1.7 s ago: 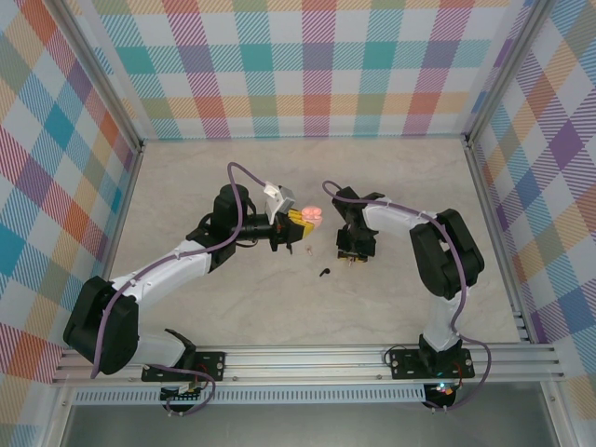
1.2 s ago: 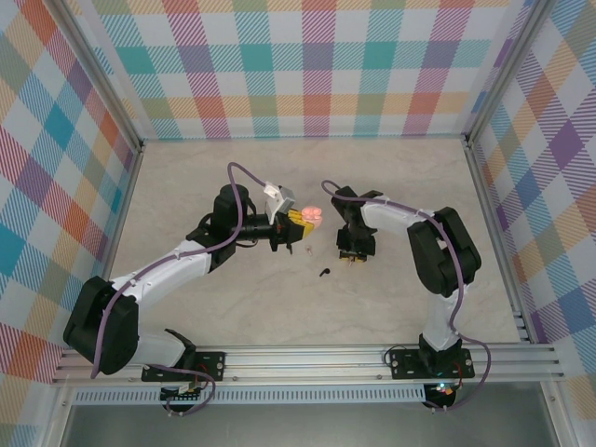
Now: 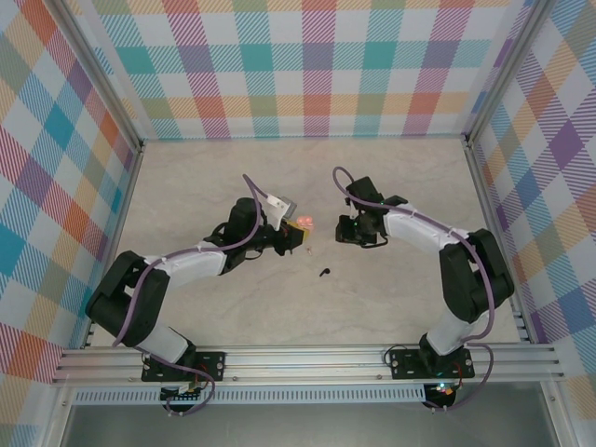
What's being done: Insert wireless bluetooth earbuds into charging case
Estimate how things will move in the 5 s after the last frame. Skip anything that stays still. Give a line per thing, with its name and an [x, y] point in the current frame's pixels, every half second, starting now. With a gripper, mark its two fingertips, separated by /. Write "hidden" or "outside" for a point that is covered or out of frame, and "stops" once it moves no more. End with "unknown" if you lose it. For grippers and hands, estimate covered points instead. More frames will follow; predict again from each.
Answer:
robot's left gripper: [304, 229]/[307, 231] [306, 232]/[308, 234] [309, 232]/[311, 235] [311, 233]/[312, 235] stops
robot's right gripper: [341, 235]/[348, 236] [338, 228]/[344, 229] [334, 220]/[341, 220] [329, 214]/[336, 214] [321, 216]/[327, 215] [316, 217]/[322, 216] [315, 217]/[322, 216] [314, 215]/[320, 214] [313, 216]/[320, 214] [313, 218]/[320, 216] [310, 220]/[317, 218]

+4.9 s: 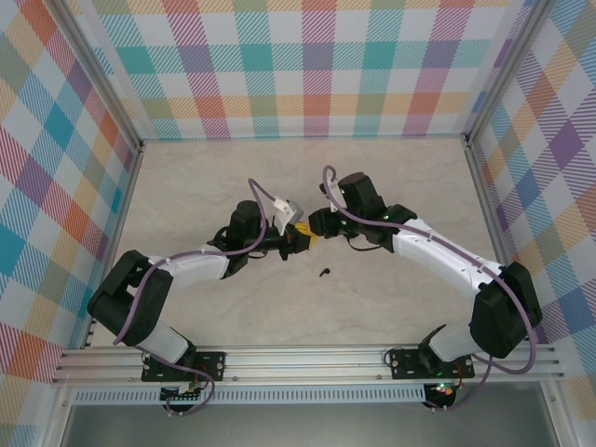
pink charging case: [312, 228] [310, 227] [308, 222] [302, 220] [290, 228] [287, 232] stops
pink earbud: hidden hidden hidden [306, 221] [295, 229] [292, 233] stops
pink earbud: [309, 250] [309, 250] [309, 250] [309, 250] [309, 250] [309, 250] [309, 250] [310, 249] [316, 249] [322, 248] [326, 248]
robot's left gripper: [315, 231]/[316, 234] [315, 228]/[317, 231] [312, 224]/[314, 227] [301, 224]/[303, 228] [288, 233]/[291, 237] [286, 237]/[288, 240] stops
robot's right gripper: [311, 219]/[318, 217] [307, 220]/[317, 217] [325, 207]/[339, 204] [336, 223]/[350, 222] [314, 235]/[327, 234] [304, 242]/[316, 240] [303, 245]/[315, 243] [304, 246]/[314, 243] [309, 245]/[317, 242] [325, 241]/[333, 239] [326, 244]/[340, 242]

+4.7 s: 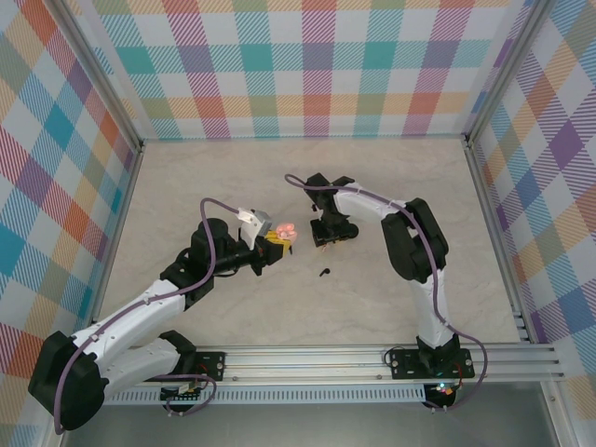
pink charging case: [286, 233] [286, 233] [286, 233] [286, 233] [286, 233] [286, 233] [288, 234] [293, 233] [298, 232] [304, 231] [305, 230]
pink earbud: [291, 234] [291, 234] [291, 234] [291, 234] [291, 234] [291, 234] [292, 234] [297, 234] [302, 233] [307, 232] [309, 231]
robot's left gripper: [284, 237]/[287, 241] [285, 238]/[287, 241] [285, 238]/[287, 241] [285, 238]/[287, 241] [285, 238]/[287, 241] [285, 238]/[288, 241] [286, 240]/[289, 242] [291, 238]/[294, 240] [297, 237]/[300, 239] [304, 236]/[306, 238] [306, 234]/[308, 237]
robot's right gripper: [324, 241]/[336, 238] [325, 244]/[339, 244] [321, 243]/[334, 244] [322, 242]/[333, 242] [324, 243]/[332, 242] [325, 243]/[332, 242] [326, 241]/[333, 241] [329, 229]/[335, 230] [324, 217]/[331, 219] [316, 211]/[322, 212] [308, 210]/[314, 210]

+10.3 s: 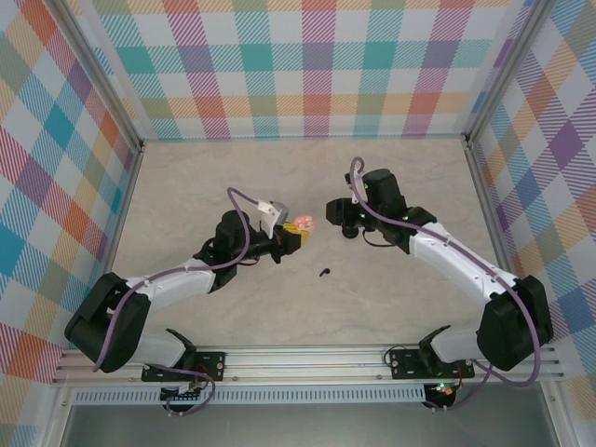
pink charging case: [304, 224] [311, 229] [314, 228] [314, 222] [313, 216] [305, 202] [301, 193] stops
pink earbud: [307, 224] [315, 229] [319, 231] hidden hidden hidden hidden hidden hidden hidden hidden
pink earbud: [300, 223] [306, 227] [310, 230] hidden hidden hidden hidden hidden hidden hidden hidden
robot's left gripper: [304, 229]/[306, 232] [312, 231]/[314, 235] [314, 236]/[315, 240] [316, 235]/[318, 239] [311, 219]/[313, 221] [299, 192]/[302, 192] [299, 192]/[302, 192] [296, 195]/[304, 193] [278, 195]/[294, 195] [250, 207]/[269, 207] [244, 225]/[263, 224]
robot's right gripper: [328, 207]/[338, 206] [324, 218]/[328, 217] [318, 221]/[321, 220] [317, 215]/[321, 213] [340, 209]/[347, 207] [350, 219]/[358, 218] [350, 220]/[358, 219] [351, 223]/[360, 222] [347, 228]/[366, 226] stops

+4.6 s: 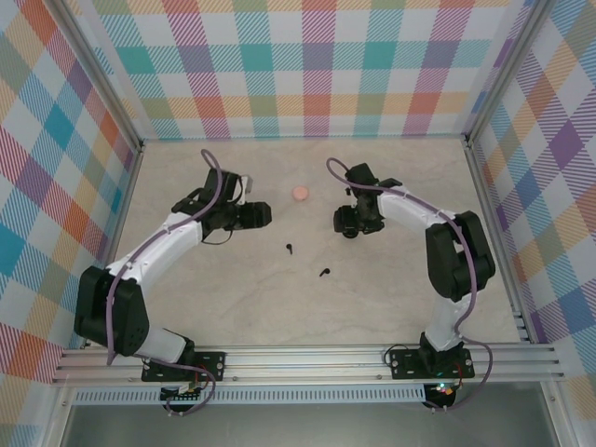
black charging case: [350, 231] [350, 231] [350, 231] [329, 233] [320, 235] [317, 236] stops
robot's left gripper: [247, 215]/[266, 215] [244, 225]/[263, 225] [243, 228]/[262, 227] [244, 230]/[263, 229] [245, 232]/[263, 231] [263, 232]/[276, 232] [289, 224]/[294, 223] [298, 232]/[302, 231] [300, 234]/[304, 234] [300, 240]/[304, 240] [293, 234]/[302, 234]
robot's right gripper: [343, 225]/[365, 224] [343, 228]/[364, 227] [343, 228]/[360, 227] [324, 230]/[338, 225] [305, 238]/[321, 228] [317, 229]/[336, 222] [328, 236]/[340, 235] [325, 239]/[335, 239] [323, 235]/[333, 234] [325, 232]/[336, 232] [332, 229]/[344, 229]

